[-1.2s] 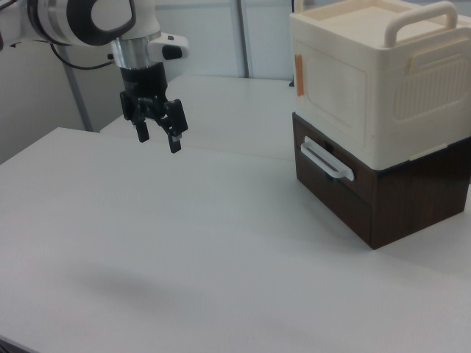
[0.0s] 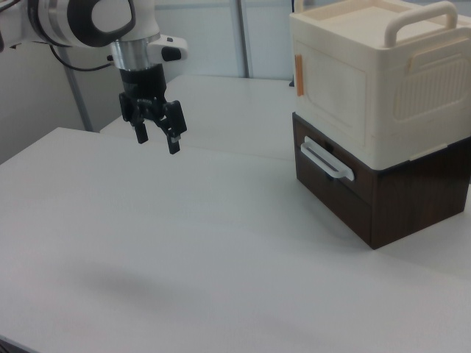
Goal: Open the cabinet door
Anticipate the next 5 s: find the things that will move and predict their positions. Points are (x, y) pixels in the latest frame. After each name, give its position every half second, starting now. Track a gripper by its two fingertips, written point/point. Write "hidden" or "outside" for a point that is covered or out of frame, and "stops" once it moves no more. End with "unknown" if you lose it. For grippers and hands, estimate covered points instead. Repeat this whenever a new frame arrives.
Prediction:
cream cabinet door with orange handle: (331, 90) (331, 90) (331, 90) (331, 90) (331, 90) (331, 90) (331, 90) (331, 90) (331, 91) (329, 92) (322, 95)
gripper: (175, 152)/(146, 143) (195, 135)/(168, 126) (232, 94)/(208, 82) (269, 75)/(248, 60) (296, 74)/(276, 59) (306, 70)/(286, 54) (307, 64)/(297, 56) (301, 62)/(296, 59) (300, 61)/(296, 60) (294, 63)/(289, 62) (280, 68)/(276, 66)

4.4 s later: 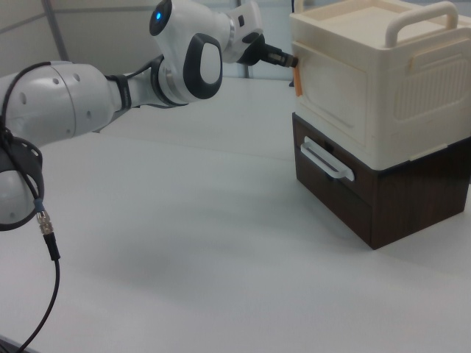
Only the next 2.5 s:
cream cabinet door with orange handle: (330, 91) (323, 95) (316, 98) (312, 101) (309, 103) (306, 104)
gripper: (296, 63)/(292, 61) (281, 67)/(277, 66) (272, 72)/(268, 70) (252, 100)/(231, 88) (192, 144)/(166, 133) (177, 151)/(150, 141)

